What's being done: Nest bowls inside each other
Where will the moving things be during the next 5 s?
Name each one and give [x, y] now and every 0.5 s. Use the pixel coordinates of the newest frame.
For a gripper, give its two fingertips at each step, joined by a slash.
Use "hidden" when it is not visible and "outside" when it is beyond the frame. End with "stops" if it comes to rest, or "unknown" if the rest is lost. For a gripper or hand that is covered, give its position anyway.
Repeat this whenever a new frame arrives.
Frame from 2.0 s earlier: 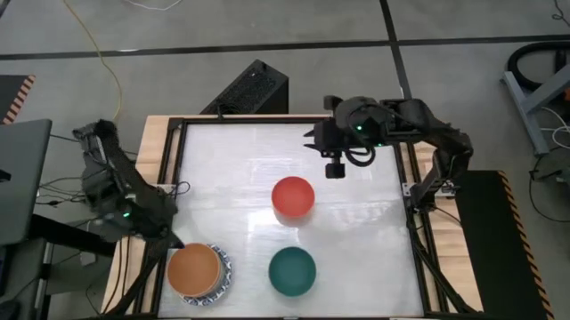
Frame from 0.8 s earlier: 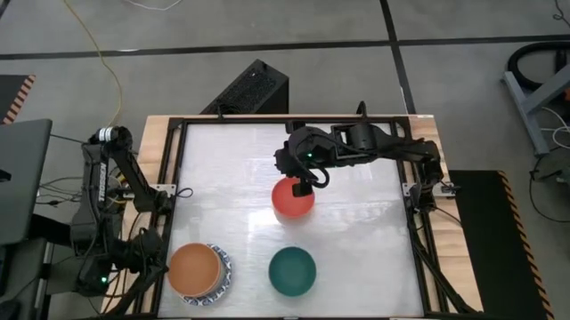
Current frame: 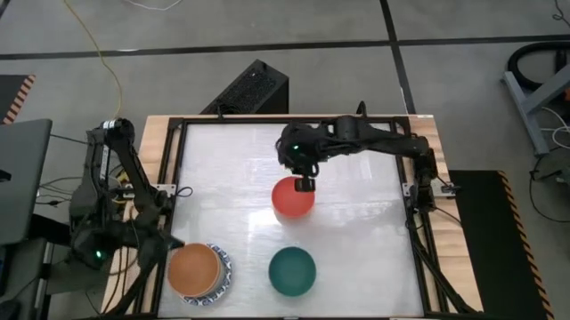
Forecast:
red bowl: [293, 197] [293, 197] [293, 197] [292, 196] [253, 197] [218, 209] [201, 244] [201, 259] [198, 258] [193, 261] [194, 268]
robot's left gripper: [183, 251]/[183, 251] [179, 193]/[178, 193] [179, 183]/[176, 191] [178, 175]/[175, 183] [176, 159]/[174, 166] [176, 151]/[174, 157] stops
robot's right gripper: [287, 169]/[286, 161] [295, 213]/[293, 206] [293, 220]/[290, 207] [293, 220]/[291, 212] [274, 210]/[274, 210] [229, 226]/[229, 226] [219, 255]/[219, 255] [217, 270]/[217, 270] [214, 269]/[212, 269] [216, 273]/[209, 271] [218, 277]/[206, 272]

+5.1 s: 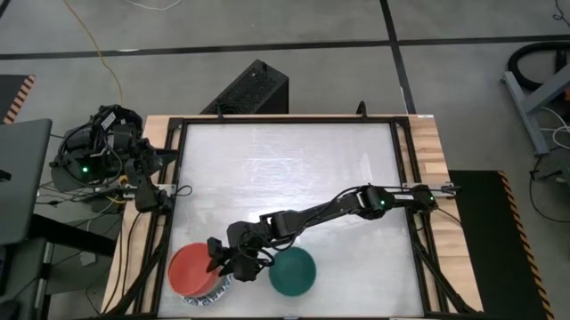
robot's left gripper: [177, 153]/[175, 158] [176, 152]/[174, 157] [176, 151]/[174, 156] [176, 153]/[174, 159] [177, 159]/[175, 165] [178, 165]/[176, 172] [178, 165]/[176, 171] [178, 166]/[176, 171] [178, 166]/[176, 172] [179, 170]/[176, 175] [181, 163]/[179, 164]
robot's right gripper: [218, 277]/[206, 272] [213, 278]/[203, 274] [214, 279]/[207, 275] [216, 280]/[210, 276] [214, 279]/[208, 275] [215, 278]/[208, 274] [220, 280]/[213, 276] [221, 269]/[214, 265] [293, 232]/[290, 224] [317, 233]/[314, 226] [291, 237]/[291, 228]

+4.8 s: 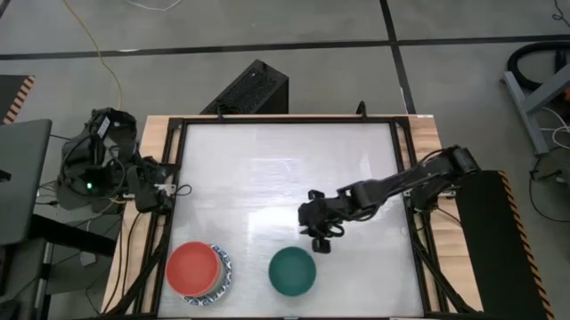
green bowl: [292, 271] [292, 271] [292, 271] [291, 273] [281, 266] [243, 228] [212, 206] [203, 223] [194, 240] [193, 250] [195, 258]
robot's left gripper: [180, 168]/[178, 170] [179, 174]/[180, 174] [165, 202]/[167, 205] [162, 203]/[162, 208] [169, 192]/[170, 197] [176, 180]/[178, 185] [179, 172]/[180, 177] [179, 173]/[180, 178] stops
robot's right gripper: [301, 234]/[300, 226] [280, 244]/[279, 235] [280, 251]/[278, 243] [282, 259]/[282, 252] [284, 252]/[284, 251] [243, 210]/[243, 210] [218, 183]/[218, 182] [204, 201]/[205, 200] [198, 222]/[199, 221] [195, 239]/[195, 239] [196, 242]/[196, 242]

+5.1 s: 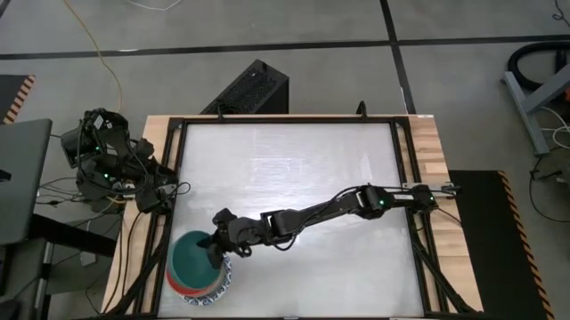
green bowl: [195, 260] [196, 263] [199, 268] [197, 270] [194, 270] stops
robot's right gripper: [197, 243]/[198, 243] [198, 244]/[198, 243] [198, 250]/[198, 250] [197, 252]/[198, 248] [192, 252]/[198, 242] [192, 256]/[196, 247] [190, 246]/[195, 237] [190, 249]/[190, 236] [204, 265]/[204, 251] [211, 263]/[211, 251] [207, 259]/[207, 247]

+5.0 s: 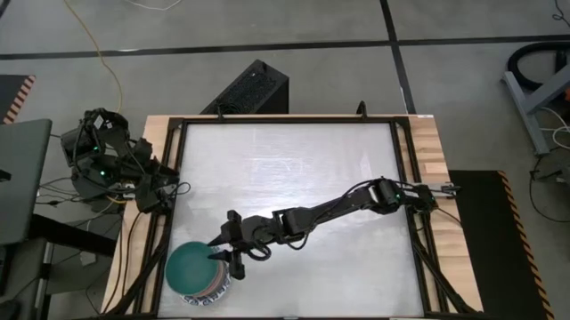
robot's left gripper: [180, 175]/[180, 181] [178, 192]/[178, 200] [181, 189]/[182, 197] [182, 188]/[183, 195] [173, 186]/[169, 193] [118, 178]/[103, 188] [93, 139]/[77, 146] [104, 144]/[88, 149] [123, 175]/[108, 181] [153, 215]/[141, 222] [169, 242]/[157, 249]
robot's right gripper: [207, 259]/[207, 247] [210, 273]/[209, 260] [210, 279]/[208, 266] [208, 279]/[207, 266] [221, 250]/[218, 234] [317, 198]/[310, 180] [383, 160]/[378, 145] [401, 169]/[394, 158] [398, 176]/[391, 166] [390, 183]/[384, 173] [386, 185]/[380, 176]

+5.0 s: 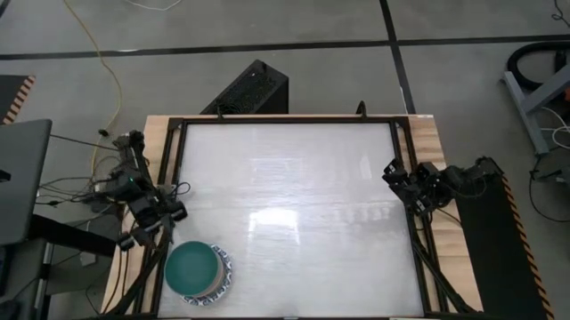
robot's left gripper: [169, 242]/[157, 249] [177, 246]/[166, 254] [196, 234]/[188, 243] [212, 220]/[206, 228] [221, 205]/[217, 214] [222, 203]/[219, 211] [223, 200]/[221, 209] stops
robot's right gripper: [386, 185]/[380, 176] [378, 191]/[372, 182] [373, 195]/[368, 185] [368, 198]/[365, 187] [360, 199]/[359, 188] [355, 193]/[354, 183] stops

